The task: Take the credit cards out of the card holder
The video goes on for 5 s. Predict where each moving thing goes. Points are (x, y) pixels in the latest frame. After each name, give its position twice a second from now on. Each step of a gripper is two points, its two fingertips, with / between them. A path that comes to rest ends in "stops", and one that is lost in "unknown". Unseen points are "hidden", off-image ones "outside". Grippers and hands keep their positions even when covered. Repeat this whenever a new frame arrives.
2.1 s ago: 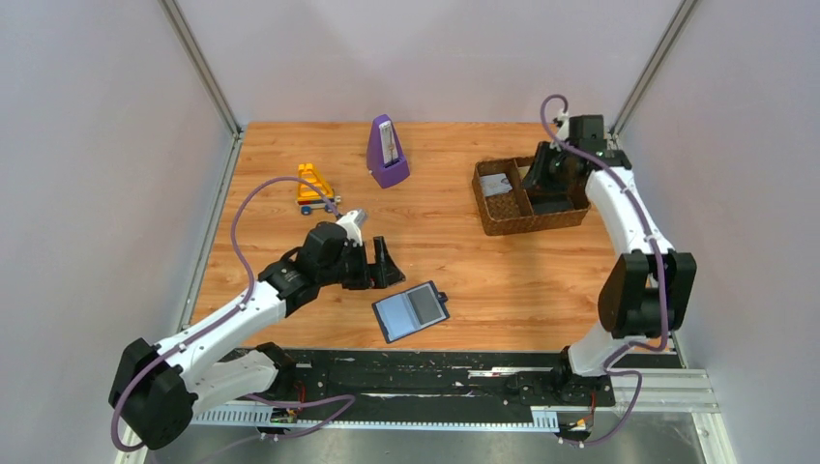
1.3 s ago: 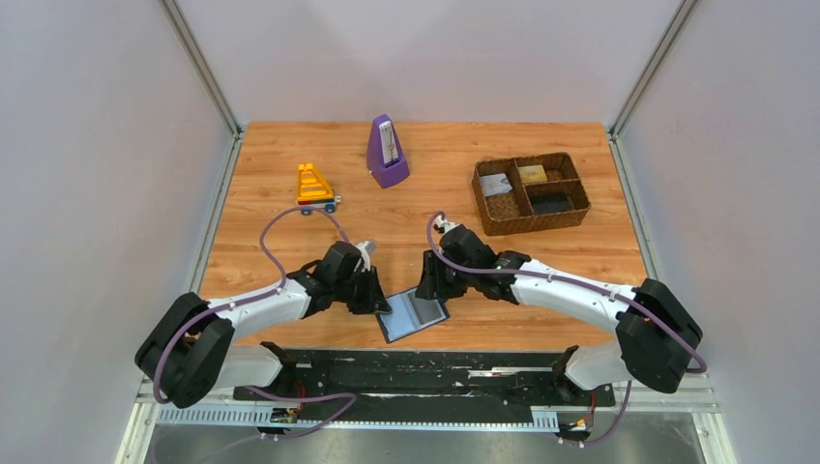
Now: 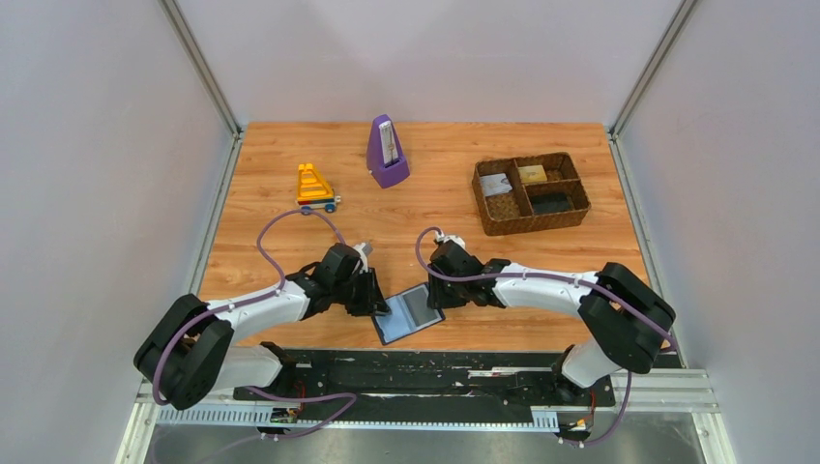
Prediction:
black credit card: (422, 306) (420, 306) (419, 307) (418, 307) (418, 308) (418, 308) (414, 306) (410, 310) (401, 316) stops
robot's right gripper: (429, 304)/(438, 303) (427, 304)/(437, 303) (421, 302)/(433, 300) (421, 305)/(432, 304) (421, 306)/(427, 305) (418, 306)/(424, 305) (412, 307)/(417, 306) (401, 311)/(408, 309) (397, 313)/(403, 311) (405, 307)/(411, 306) (404, 313)/(410, 312)

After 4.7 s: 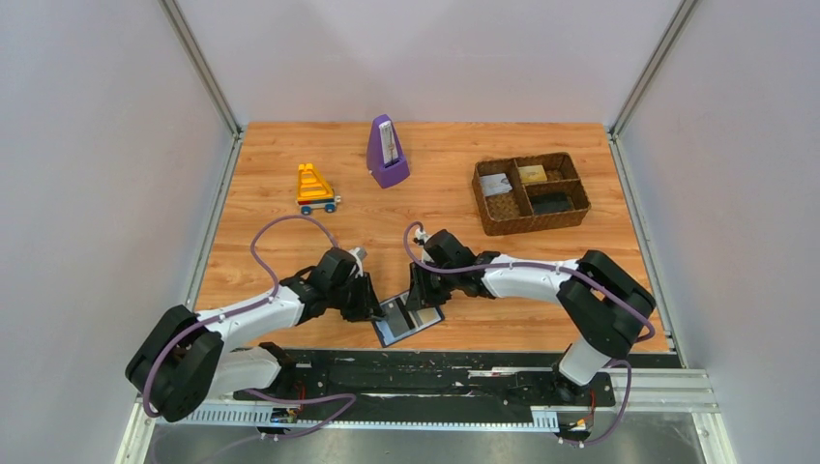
black credit card: (398, 318) (406, 309) (414, 300) (422, 292) (422, 300) (420, 312) (422, 298) (425, 275) (426, 256) (425, 244) (427, 242)
robot's left gripper: (381, 317)/(385, 316) (382, 316)/(386, 315) (378, 317)/(384, 316) (384, 291)/(398, 291) (390, 295)/(405, 296) (402, 298)/(410, 301) (411, 299)/(411, 299) (411, 274)/(411, 274) (412, 245)/(412, 245) stops
robot's right gripper: (406, 308)/(413, 307) (406, 313)/(407, 313) (421, 302)/(422, 302) (431, 287)/(431, 287) (428, 293)/(429, 293) (425, 306)/(426, 305) (426, 295)/(430, 292) (446, 264)/(454, 264) (444, 260)/(449, 262) (444, 255)/(445, 256) (444, 254)/(445, 255)

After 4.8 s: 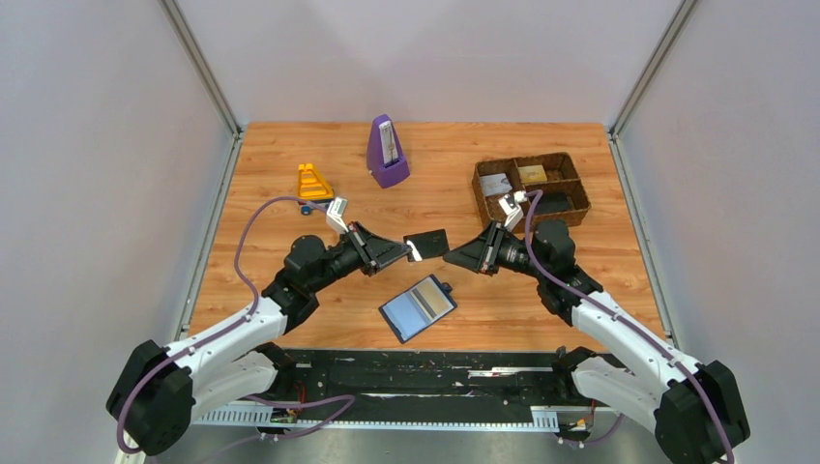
black credit card: (427, 245) (428, 238) (443, 224) (518, 184) (547, 191) (552, 197) stops
robot's left gripper: (410, 246)/(410, 246) (409, 245)/(409, 245) (403, 251)/(408, 246) (390, 264)/(407, 258) (374, 262)/(398, 263) (366, 251)/(394, 253) stops
robot's right gripper: (443, 255)/(444, 255) (444, 253)/(445, 253) (461, 230)/(462, 230) (535, 190)/(535, 191) (564, 191)/(565, 191) (568, 196)/(568, 196) (560, 199)/(560, 199) (556, 199)/(557, 200) (554, 200)/(558, 202) (557, 191)/(563, 195) (558, 186)/(560, 188)

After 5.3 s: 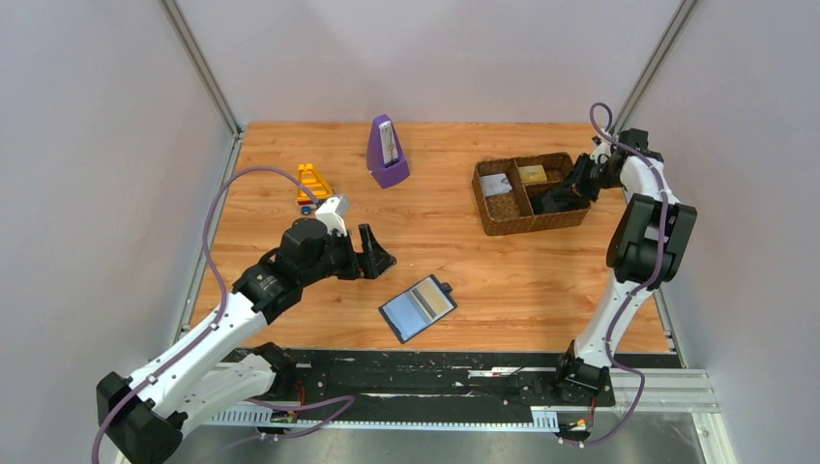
robot's left gripper: (366, 258)/(394, 259) (366, 259)/(395, 259) (366, 261)/(395, 261) (379, 299)/(396, 299) (396, 308)/(397, 308) (392, 314)/(394, 314) (394, 314)/(395, 314) (393, 314)/(394, 313) (392, 314)/(393, 313) (391, 314)/(393, 314) (385, 313)/(388, 312)
robot's right gripper: (554, 195)/(557, 197) (557, 201)/(559, 203) (557, 188)/(561, 191) (480, 222)/(487, 223) (423, 289)/(434, 287) (425, 293)/(440, 291) (426, 294)/(441, 291) (428, 294)/(442, 290) (426, 298)/(436, 295) (422, 295)/(429, 293) (413, 304)/(419, 302)

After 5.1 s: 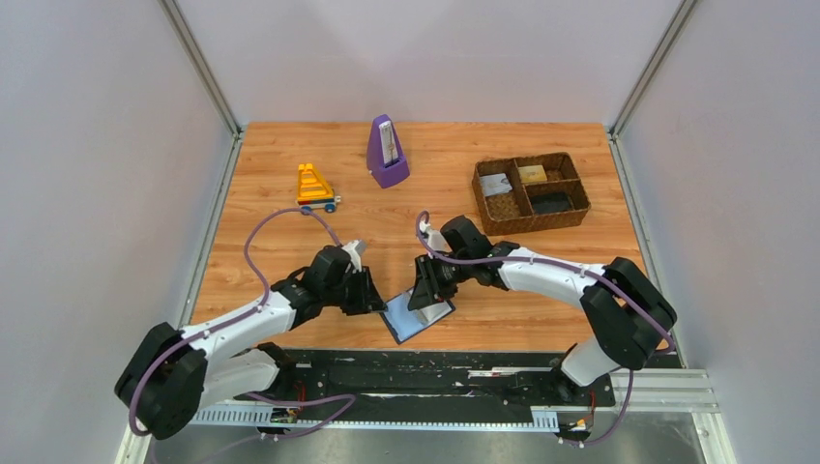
gold credit card: (423, 305) (411, 311) (411, 311) (412, 311) (419, 303) (432, 286) (437, 283) (426, 302) (417, 307) (411, 291) (406, 276)
robot's left gripper: (383, 308)/(386, 307) (386, 302)/(389, 302) (394, 307)/(395, 307) (392, 312)/(394, 312) (393, 312)/(394, 311) (390, 311)/(396, 310) (393, 281)/(406, 281) (402, 288)/(413, 292) (415, 296)/(415, 296) (408, 280)/(408, 280) (386, 255)/(386, 255)
robot's right gripper: (409, 307)/(415, 306) (411, 303)/(417, 302) (416, 303)/(422, 302) (416, 308)/(422, 307) (427, 301)/(428, 301) (449, 281)/(450, 281) (440, 287)/(441, 286) (427, 307)/(427, 307) (426, 307)/(427, 306) (427, 283)/(438, 277) (424, 270)/(434, 270)

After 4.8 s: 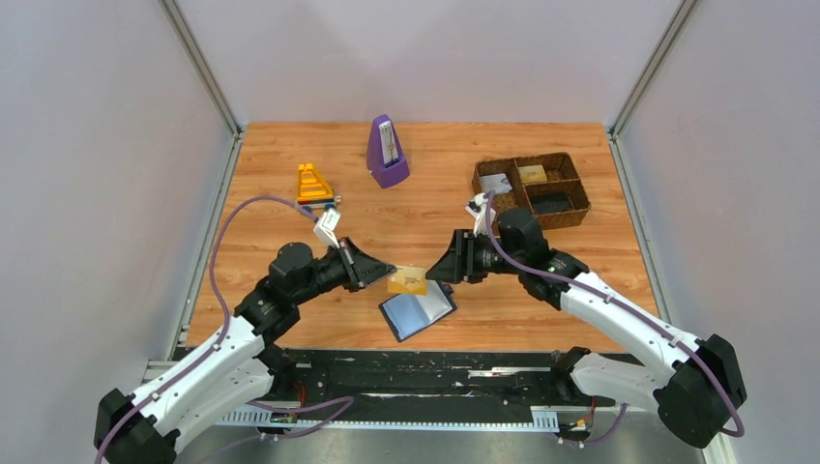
gold credit card: (407, 281) (403, 270) (398, 260) (398, 259) (404, 247) (451, 196) (524, 173) (538, 167) stops
robot's left gripper: (394, 266)/(394, 266) (380, 251)/(380, 251) (380, 251)/(380, 251) (378, 249)/(378, 249) (377, 256)/(380, 250) (372, 264)/(393, 256) (358, 263)/(388, 268) stops
robot's right gripper: (427, 275)/(438, 274) (419, 264)/(428, 264) (415, 260)/(423, 261) (416, 262)/(419, 263) (418, 258)/(418, 258) (469, 197)/(470, 197) (551, 169)/(552, 170) (554, 169)/(555, 169) (555, 163)/(555, 163) (552, 167)/(553, 167) (545, 172)/(546, 173)

